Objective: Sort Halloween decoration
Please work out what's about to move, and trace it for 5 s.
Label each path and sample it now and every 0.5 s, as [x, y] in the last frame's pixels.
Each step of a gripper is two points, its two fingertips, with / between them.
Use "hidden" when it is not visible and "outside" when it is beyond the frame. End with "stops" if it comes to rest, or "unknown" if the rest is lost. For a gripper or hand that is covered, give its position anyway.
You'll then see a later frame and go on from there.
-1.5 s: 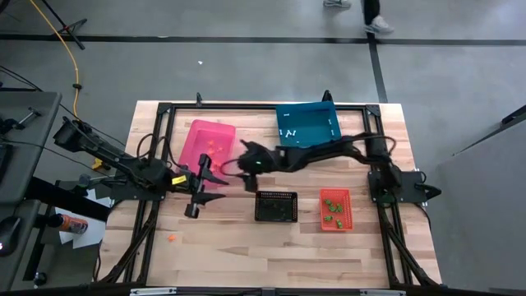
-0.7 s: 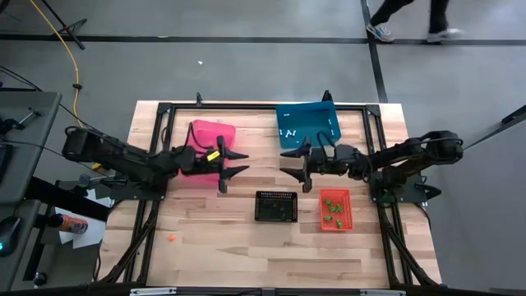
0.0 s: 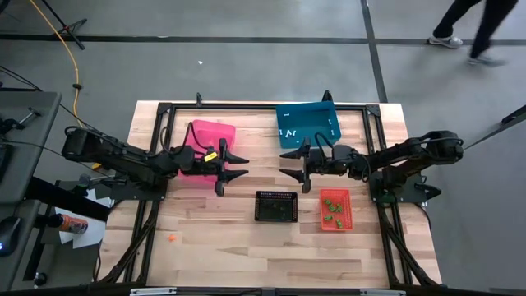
small orange decoration: [172, 238] [172, 238] [172, 238] [172, 238] hidden hidden hidden hidden hidden [268, 169] [258, 163]
robot's left gripper: [249, 162]/[249, 170] [249, 162]/[249, 170] [245, 187]/[243, 194] [198, 231]/[199, 238] [169, 237]/[174, 243] [167, 233]/[171, 239] [175, 229]/[175, 229] [198, 218]/[198, 218] [236, 192]/[236, 192] [266, 170]/[266, 170] [258, 164]/[258, 164]

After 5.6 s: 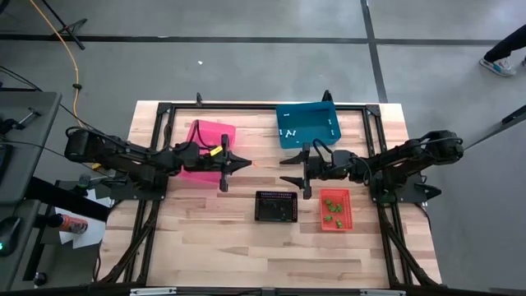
small orange decoration: [254, 164] [247, 160] [214, 148] hidden hidden hidden hidden hidden hidden [202, 158] [202, 158]
robot's left gripper: [252, 162]/[252, 162] [246, 159]/[246, 159] [211, 138]/[211, 138] [196, 136]/[196, 136] [200, 146]/[202, 147] [229, 147]/[231, 152] [227, 160]/[227, 160] [228, 154]/[228, 154] [222, 168]/[222, 168] stops
robot's right gripper: [280, 176]/[280, 163] [280, 178]/[279, 165] [280, 178]/[279, 165] [280, 178]/[279, 165] [279, 174]/[280, 161] [281, 174]/[281, 160] [299, 165]/[300, 152] [310, 153]/[310, 153] [316, 155]/[316, 155] [318, 181]/[318, 181] [328, 168]/[328, 168]

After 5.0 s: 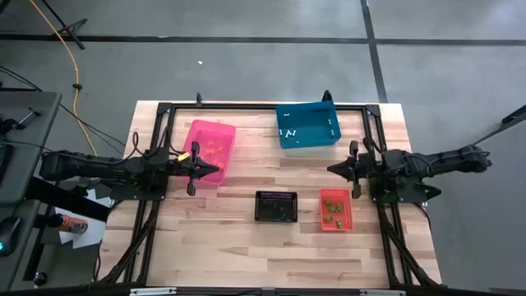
robot's left gripper: [220, 169]/[220, 169] [209, 165]/[209, 165] [203, 162]/[203, 162] [204, 163]/[204, 163] [208, 169]/[208, 169] [208, 167]/[208, 167] [208, 159]/[208, 159] [208, 167]/[208, 167] [208, 172]/[208, 172] [188, 206]/[188, 206] [188, 206]/[188, 206]
robot's right gripper: [328, 168]/[328, 168] [325, 175]/[325, 175] [324, 179]/[324, 179] [323, 168]/[323, 168] [326, 167]/[326, 167] [334, 157]/[334, 157] [335, 146]/[335, 146] [337, 140]/[337, 140] stops

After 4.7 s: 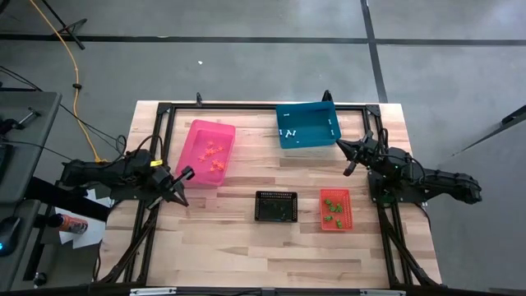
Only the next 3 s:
robot's left gripper: [188, 206]/[188, 206] [188, 206]/[188, 206] [202, 187]/[202, 187] [207, 173]/[207, 173] stops

